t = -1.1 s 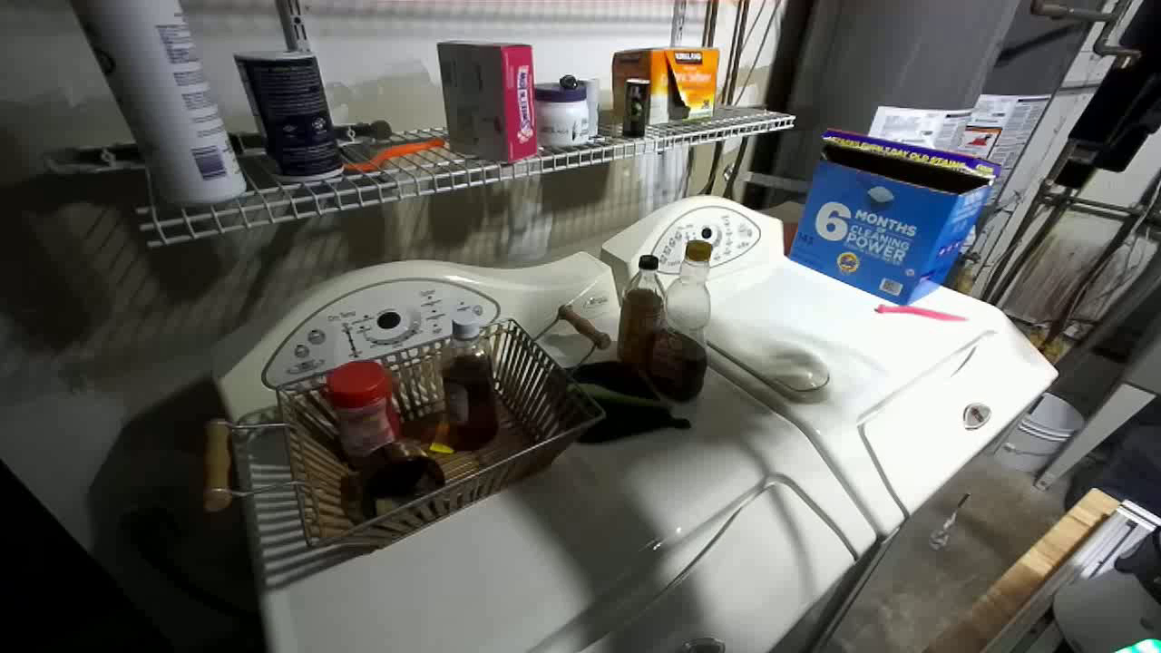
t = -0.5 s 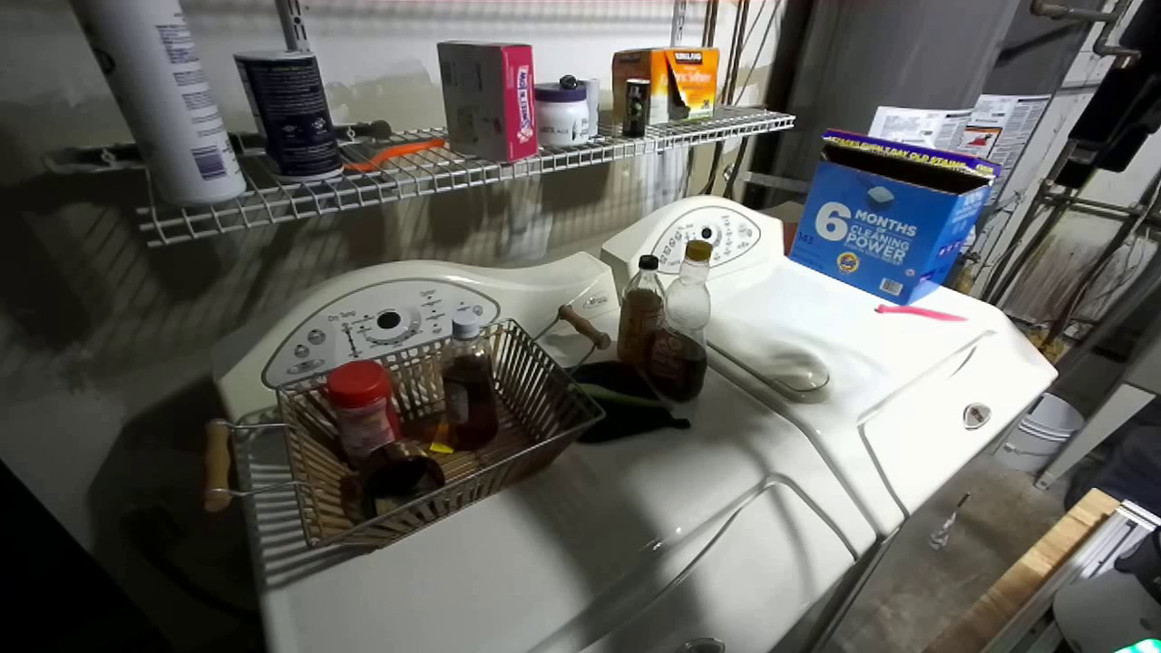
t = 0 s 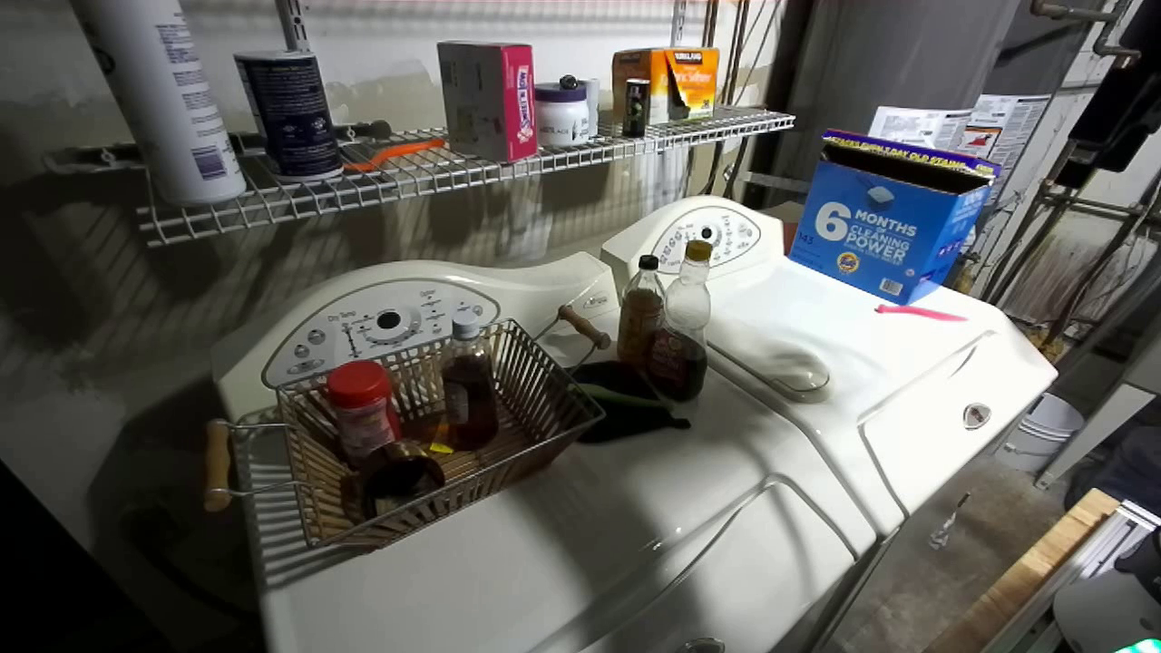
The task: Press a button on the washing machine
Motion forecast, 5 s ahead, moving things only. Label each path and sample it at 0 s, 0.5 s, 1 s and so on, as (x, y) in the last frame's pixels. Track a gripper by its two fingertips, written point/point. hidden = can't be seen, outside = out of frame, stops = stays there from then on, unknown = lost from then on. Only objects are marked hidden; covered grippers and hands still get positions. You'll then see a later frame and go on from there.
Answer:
gripper: (1106, 168)/(1067, 183) (1106, 168)/(1067, 183) (1106, 168)/(1067, 183) (1106, 168)/(1067, 183) (1048, 153)/(1012, 169) (925, 179)/(901, 192) (847, 199)/(824, 208) (813, 212)/(788, 223) (798, 221)/(771, 231) stops

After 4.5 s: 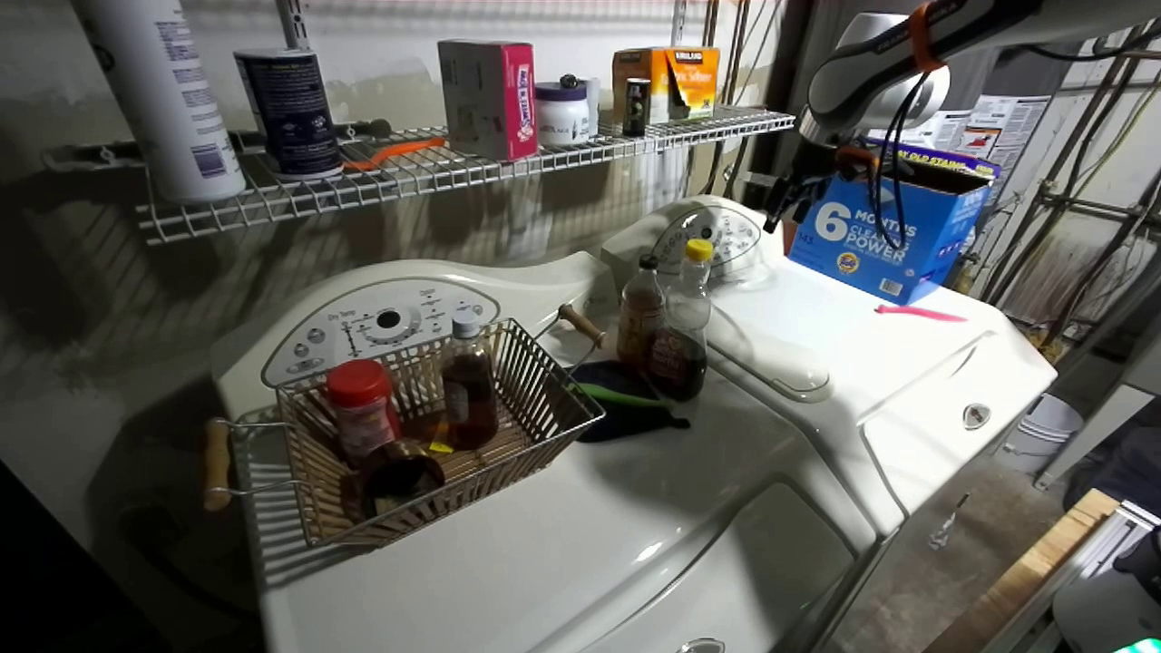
gripper: (797, 221)/(770, 231) (794, 226)/(771, 235) (768, 242)/(759, 246) (744, 250)/(744, 250) (734, 257)/(734, 258) (735, 256)/(735, 256) (733, 254)/(733, 255) (733, 255)/(733, 255) (732, 255)/(732, 256) (735, 260)/(734, 260) (769, 237)/(756, 240)

